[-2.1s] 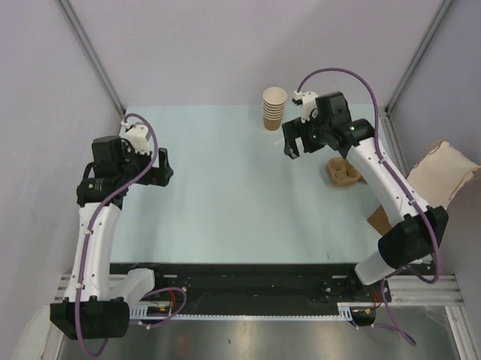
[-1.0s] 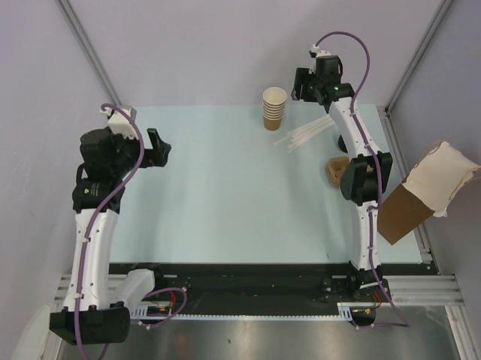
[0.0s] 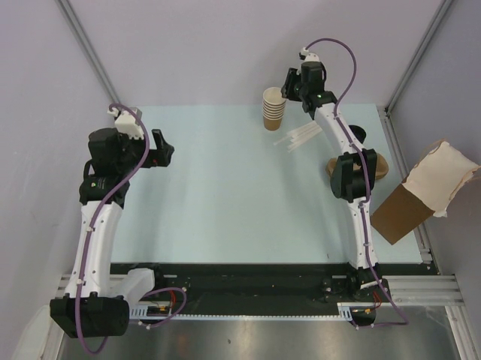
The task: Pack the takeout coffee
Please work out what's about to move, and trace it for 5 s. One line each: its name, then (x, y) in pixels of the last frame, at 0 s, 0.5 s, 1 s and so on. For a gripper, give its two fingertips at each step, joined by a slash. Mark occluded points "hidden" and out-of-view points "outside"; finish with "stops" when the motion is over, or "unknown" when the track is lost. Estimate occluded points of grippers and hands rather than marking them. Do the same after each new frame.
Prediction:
brown paper cup: (274, 103) (274, 103) (274, 103) (274, 100) (274, 90) (270, 78) (240, 126) (238, 198) (239, 203) (243, 208) (243, 208)
robot's left gripper: (147, 146)/(173, 147) (148, 145)/(174, 147) (148, 144)/(174, 145) (148, 144)/(174, 145) (150, 145)/(175, 145) (151, 145)/(176, 145) (150, 150)/(174, 151) (158, 166)/(178, 167) (159, 166)/(178, 168) (159, 166)/(179, 168) (155, 159)/(176, 163)
robot's right gripper: (283, 90)/(291, 91) (284, 93)/(291, 94) (287, 95)/(287, 95) (286, 93)/(286, 93) (285, 84)/(285, 84) (288, 62)/(288, 62) (247, 111)/(247, 111) (243, 184)/(243, 184) (243, 189)/(243, 189) (241, 191)/(246, 187) (281, 130)/(302, 122)

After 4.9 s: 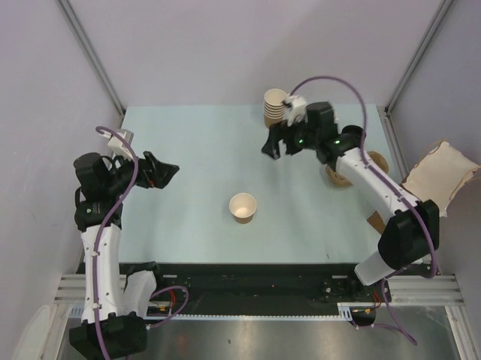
black plastic lid: (353, 135) (353, 135) (353, 135) (353, 135) (352, 135) (351, 135) (351, 135) (351, 135) (352, 131) (315, 114) (283, 151)
robot's left gripper: (157, 162)/(177, 166) (152, 153)/(174, 159) (155, 152)/(176, 158) (158, 153)/(179, 158) (160, 152)/(180, 158) (160, 152)/(180, 158) (160, 152)/(180, 157) (160, 152)/(180, 157) (160, 152)/(180, 157) (159, 151)/(180, 159) (162, 156)/(184, 174)
robot's right gripper: (263, 151)/(282, 142) (317, 113)/(335, 103) (341, 141)/(353, 132) (344, 144)/(353, 137) (346, 139)/(353, 133) (346, 140)/(352, 134) (347, 139)/(349, 138) (347, 138)/(347, 138) (349, 133)/(349, 133) (313, 119)/(313, 119) (279, 168)/(279, 168)

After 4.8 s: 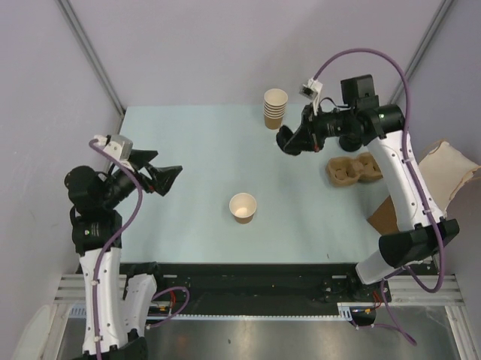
black plastic lid: (289, 141) (274, 169) (264, 179) (256, 186) (252, 193) (251, 195) (249, 197) (250, 205) (243, 203) stops
robot's left gripper: (159, 152)/(181, 166) (177, 162)/(196, 185) (216, 170)/(226, 196) (234, 176)/(237, 188) (240, 187)/(241, 194) (242, 191)/(242, 193) (240, 196)/(240, 196) (241, 197)/(241, 197) (232, 194)/(232, 194) (235, 196)/(235, 196) (235, 192)/(235, 192)
robot's right gripper: (285, 148)/(285, 148) (275, 174)/(275, 174) (265, 173)/(265, 173) (255, 185)/(255, 185) (251, 191)/(251, 191) (249, 194)/(249, 194) (249, 188)/(247, 192) (278, 148)/(281, 156) (283, 163)/(294, 164) (278, 175)/(290, 174) (276, 177)/(289, 175)

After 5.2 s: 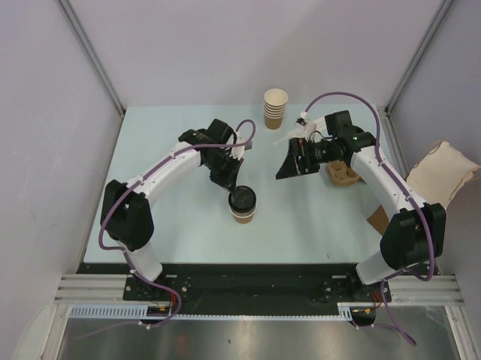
robot's left gripper: (235, 192)/(235, 192) (236, 194)/(236, 194) (236, 195)/(236, 195) (235, 196)/(235, 196) (234, 197)/(235, 198) (231, 196)/(235, 197) (219, 173)/(228, 177) (236, 196)/(237, 197) (240, 201)/(241, 201) (239, 206)/(240, 206) (239, 206)/(240, 207)
robot's right gripper: (277, 177)/(289, 175) (277, 177)/(289, 175) (277, 177)/(289, 175) (277, 177)/(289, 175) (277, 177)/(289, 175) (277, 176)/(289, 174) (278, 173)/(288, 171) (261, 188)/(262, 188) (248, 200)/(248, 200) (246, 205)/(246, 205) (246, 207)/(246, 207)

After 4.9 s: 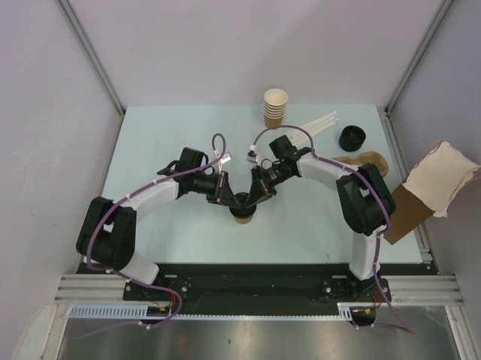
robot's left gripper: (239, 207)/(240, 207) (240, 207)/(240, 207) (240, 207)/(240, 207) (241, 208)/(241, 208) (241, 208)/(241, 208) (238, 206)/(239, 206) (246, 212)/(246, 212) (248, 216)/(248, 216) (241, 194)/(246, 198) (239, 196)/(244, 199) (241, 201)/(246, 202)
robot's right gripper: (246, 206)/(246, 206) (247, 207)/(247, 207) (247, 207)/(247, 207) (247, 207)/(247, 207) (247, 206)/(247, 206) (247, 206)/(247, 206) (247, 205)/(247, 205) (246, 204)/(246, 204) (243, 193)/(244, 193) (253, 202)/(254, 202) (255, 207)/(255, 207)

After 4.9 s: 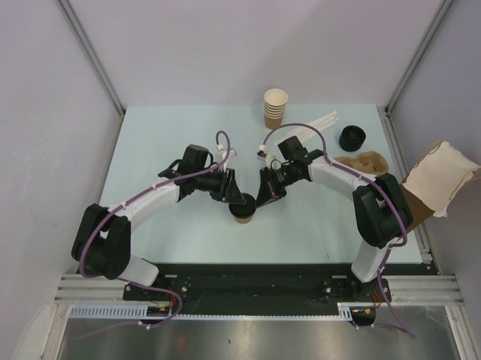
brown paper cup: (243, 208) (243, 208) (243, 208) (243, 208) (243, 208) (243, 208) (243, 208) (242, 207) (242, 207) (206, 180) (142, 159)
black plastic lid: (243, 205) (243, 205) (243, 205) (243, 205) (243, 205) (243, 205) (243, 205) (242, 204) (242, 204) (205, 176) (140, 155)
robot's left gripper: (241, 200)/(246, 202) (242, 201)/(246, 202) (243, 201)/(247, 201) (242, 197)/(248, 199) (229, 169)/(245, 185) (231, 181)/(242, 201) (236, 190)/(246, 211) (238, 192)/(248, 212) (240, 194)/(248, 212) (194, 163)/(209, 175) (126, 153)/(145, 156)
robot's right gripper: (255, 206)/(255, 206) (255, 208)/(255, 208) (255, 208)/(255, 208) (257, 200)/(260, 200) (267, 184)/(280, 183) (281, 182)/(295, 179) stops

